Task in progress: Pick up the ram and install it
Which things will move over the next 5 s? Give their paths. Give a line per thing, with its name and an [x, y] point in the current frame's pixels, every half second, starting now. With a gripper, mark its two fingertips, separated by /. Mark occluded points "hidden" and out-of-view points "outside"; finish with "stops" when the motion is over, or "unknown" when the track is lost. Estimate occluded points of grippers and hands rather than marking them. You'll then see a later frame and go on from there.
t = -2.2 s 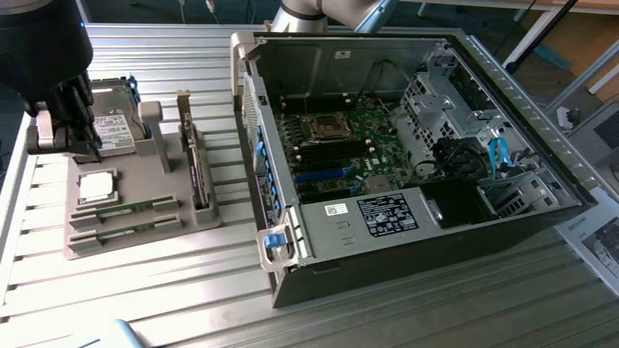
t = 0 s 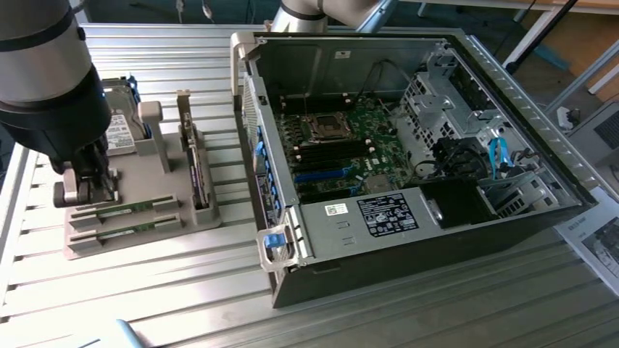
robot gripper: [103, 201]/[105, 193] [106, 206]/[108, 198] [109, 212]/[111, 205] [111, 215]/[113, 207] [113, 216]/[115, 209] [119, 216]/[121, 208] [124, 216]/[125, 209] [128, 218]/[129, 210] [131, 220]/[132, 212] [132, 222]/[133, 214] [134, 224]/[135, 217]

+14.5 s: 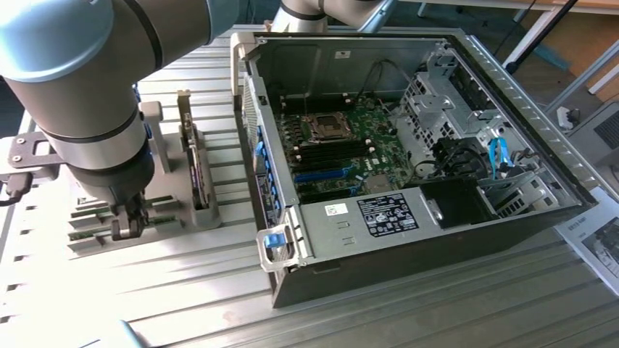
green RAM stick: [123, 227] [121, 225] [120, 223] [117, 221] [114, 216] [111, 212] [108, 208] [103, 202] [98, 195] [92, 186] [85, 177]
robot gripper: [140, 224]/[140, 221] [139, 222]/[139, 219] [137, 220]/[137, 217] [136, 218]/[136, 215] [133, 213]/[133, 210] [130, 209]/[130, 206] [128, 205]/[128, 202] [124, 199]/[124, 196] [118, 191]/[119, 188] [112, 182]/[113, 179] [107, 173]/[108, 170]

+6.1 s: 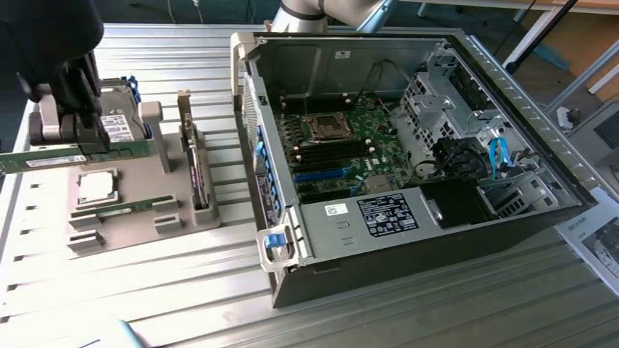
green RAM stick: [72, 157] [66, 148] [60, 139] [54, 131] [48, 123] [49, 122] [55, 120] [69, 119] [83, 119] [95, 118] [112, 116]
robot gripper: [94, 153]/[95, 150] [89, 144]/[90, 141] [83, 136]/[84, 133] [78, 127]/[79, 124] [73, 118]/[73, 115] [74, 117]/[75, 114] [81, 116]/[82, 113] [96, 115]/[97, 112] [112, 114]/[113, 111] [124, 113]/[125, 110] [141, 112]/[142, 109]

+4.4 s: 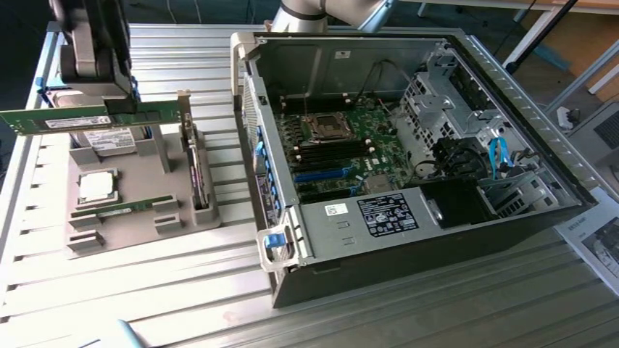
green RAM stick: [92, 118] [108, 117] [125, 115] [140, 114] [158, 113] [176, 111] [196, 110] [213, 109] [228, 108] [243, 107] [254, 106]
robot gripper: [121, 113]/[122, 110] [137, 112]/[138, 110] [154, 111]/[155, 109] [169, 110]/[170, 107] [186, 109]/[187, 106] [203, 108]/[204, 105] [224, 107]/[224, 104] [241, 106]/[241, 103] [255, 104]/[255, 102] [270, 104]/[270, 101] [281, 103]/[281, 101]

